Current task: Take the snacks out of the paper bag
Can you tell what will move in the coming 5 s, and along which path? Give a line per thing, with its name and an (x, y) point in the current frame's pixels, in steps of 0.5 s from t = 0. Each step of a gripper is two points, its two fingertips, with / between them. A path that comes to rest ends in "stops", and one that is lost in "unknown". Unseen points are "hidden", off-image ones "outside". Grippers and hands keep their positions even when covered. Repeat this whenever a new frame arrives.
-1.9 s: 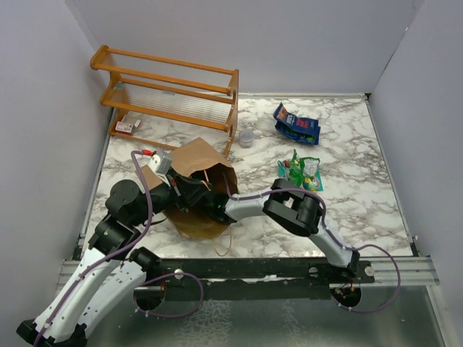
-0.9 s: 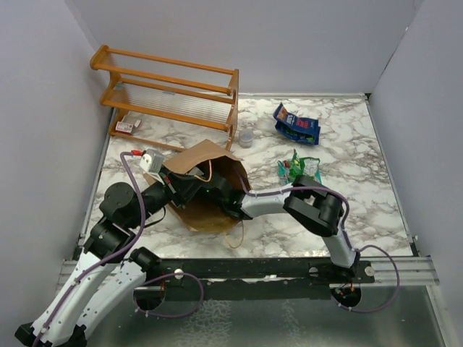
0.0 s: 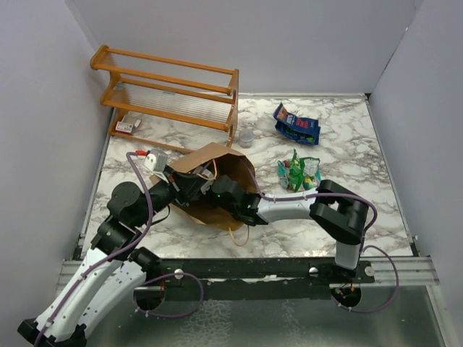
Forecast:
small light blue snack bar: hidden hidden hidden hidden (221, 184) (258, 159) (281, 135) (271, 135) (268, 143) (270, 149) (271, 150)
robot's left gripper: (207, 175)/(207, 175) (207, 184)/(207, 184) (210, 187)/(210, 187) (205, 182)/(205, 182) (199, 171)/(199, 171) (191, 168)/(191, 168) (207, 169)/(207, 169) (216, 178)/(216, 178) (220, 194)/(220, 194) stops
robot's right gripper: (201, 190)/(203, 187) (201, 184)/(203, 181) (205, 182)/(207, 179) (207, 191)/(208, 188) (221, 188)/(223, 184) (280, 148)/(284, 146) (300, 144)/(303, 145) (272, 146)/(275, 146) (270, 150)/(280, 150) (261, 157)/(272, 149) (249, 197)/(256, 180)

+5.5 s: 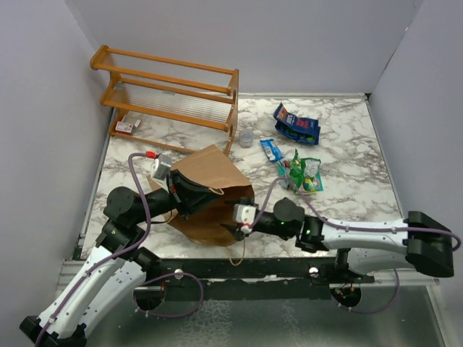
brown paper bag: (208, 195) (208, 196) (208, 196) (207, 195) (208, 193) (208, 194) (218, 195) (217, 191) (214, 184) (200, 186) (180, 189)
teal Fox's candy bag: hidden hidden hidden hidden hidden hidden (201, 203) hidden hidden hidden (164, 200)
robot's left gripper: (221, 192)/(221, 192) (221, 190)/(221, 190) (220, 189)/(220, 189) (220, 189)/(220, 189) (219, 189)/(219, 189) (218, 188)/(218, 188) (218, 185)/(218, 185) (197, 164)/(197, 164) (203, 165)/(203, 165) (190, 161)/(190, 161) (171, 147)/(171, 147)
robot's right gripper: (220, 222)/(224, 203) (204, 201)/(207, 190) (205, 198)/(207, 181) (200, 196)/(202, 175) (200, 183)/(201, 173) (202, 177)/(202, 176) (205, 187)/(208, 178) (198, 193)/(208, 169) (195, 189)/(201, 174) (192, 182)/(192, 181) (161, 171)/(162, 170)

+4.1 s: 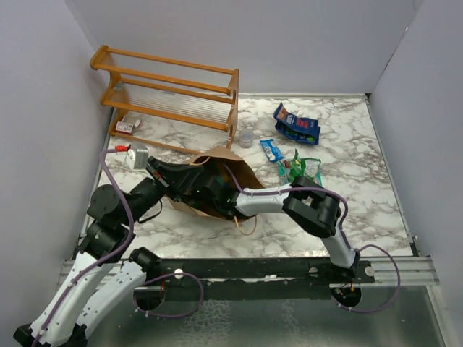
brown paper bag: (215, 184) (194, 187) (180, 190) (183, 192) (186, 194) (186, 195) (186, 196) (185, 196) (184, 199) (193, 200) (200, 199)
teal Fox's candy bag: hidden hidden (164, 201) (164, 205) (165, 207) hidden hidden hidden hidden (175, 206) (176, 208)
robot's left gripper: (203, 165)/(203, 165) (176, 153)/(176, 153) (176, 151)/(176, 151) (186, 161)/(186, 161) (193, 168)/(193, 168) (213, 181)/(213, 181) (213, 185)/(213, 185) (213, 184)/(213, 184) (210, 186)/(210, 186) (204, 180)/(204, 180) (195, 175)/(195, 175)
robot's right gripper: (197, 184)/(199, 179) (179, 174)/(179, 173) (167, 178)/(168, 177) (184, 179)/(185, 178) (192, 187)/(192, 186) (193, 204)/(197, 192) (177, 204)/(187, 180) (166, 199)/(177, 177) (170, 186)/(171, 183) (181, 202)/(181, 201) (188, 203)/(188, 202)

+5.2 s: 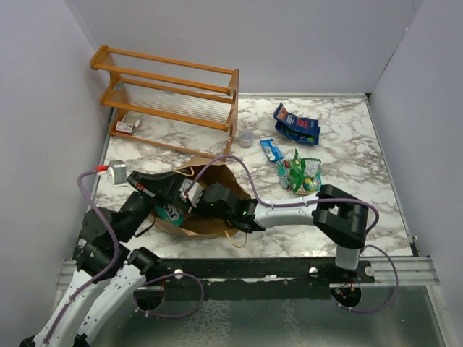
brown paper bag: (199, 198) (184, 195) (188, 196) (192, 195) (193, 193) (194, 193) (194, 192) (195, 194) stops
teal Fox's candy bag: (174, 209) (184, 191) (191, 193) (210, 184) (248, 157) (258, 159) (261, 177) (265, 181) stops
robot's right gripper: (189, 203)/(189, 202) (193, 183)/(193, 181) (206, 189)/(206, 187) (218, 185)/(218, 183) (269, 157)/(271, 156) (303, 139)/(305, 139) (272, 179)/(273, 179) (275, 185)/(278, 185) (271, 180)/(283, 179) (263, 168)/(280, 163) (252, 174)/(263, 160)

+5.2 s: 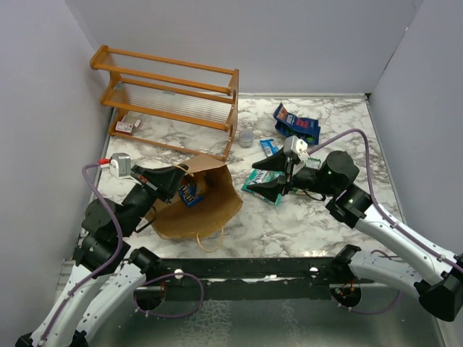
brown paper bag: (195, 198) (195, 205) (195, 209) (197, 209) (197, 206) (195, 203) (194, 197) (192, 195) (195, 193) stops
robot's left gripper: (187, 164)/(187, 164) (191, 170)/(191, 170) (196, 175)/(196, 175) (199, 178)/(199, 178) stops
robot's right gripper: (247, 185)/(252, 166) (220, 218)/(219, 201) (205, 221)/(206, 214) (203, 212)/(205, 202) (191, 208)/(192, 194) (191, 200)/(193, 184) (195, 193)/(198, 174) (190, 185)/(196, 163) (194, 181)/(201, 159) (195, 176)/(199, 165) (195, 175)/(195, 174)

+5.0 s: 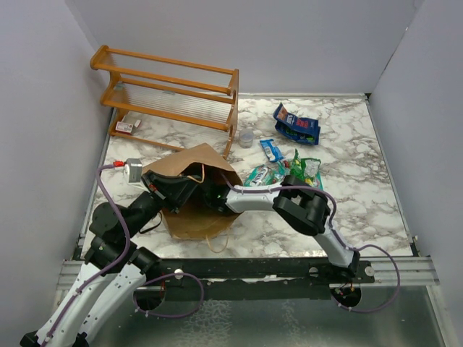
brown paper bag: (196, 192) (200, 197) (203, 196) (196, 201) (194, 204) stops
yellow candy packet: hidden hidden hidden (193, 204) (211, 207) (243, 186) (273, 144) (273, 148) (261, 155) (258, 154) (256, 154)
robot's left gripper: (200, 177)/(200, 177) (201, 177)/(201, 177) (195, 174)/(195, 174) (188, 169)/(188, 169) (186, 168)/(186, 168) (188, 168)/(188, 168) (188, 169)/(188, 169) (185, 170)/(185, 170) (184, 171)/(184, 171) (185, 170)/(185, 170) (187, 168)/(187, 168)
robot's right gripper: (195, 175)/(195, 174) (196, 185)/(196, 184) (194, 191)/(194, 190) (193, 201)/(193, 199) (210, 216)/(210, 214) (245, 187)/(246, 185) (273, 144)/(275, 143) (275, 148)/(276, 148) (271, 153)/(278, 152) (256, 159)/(260, 152) (213, 225)/(211, 213)

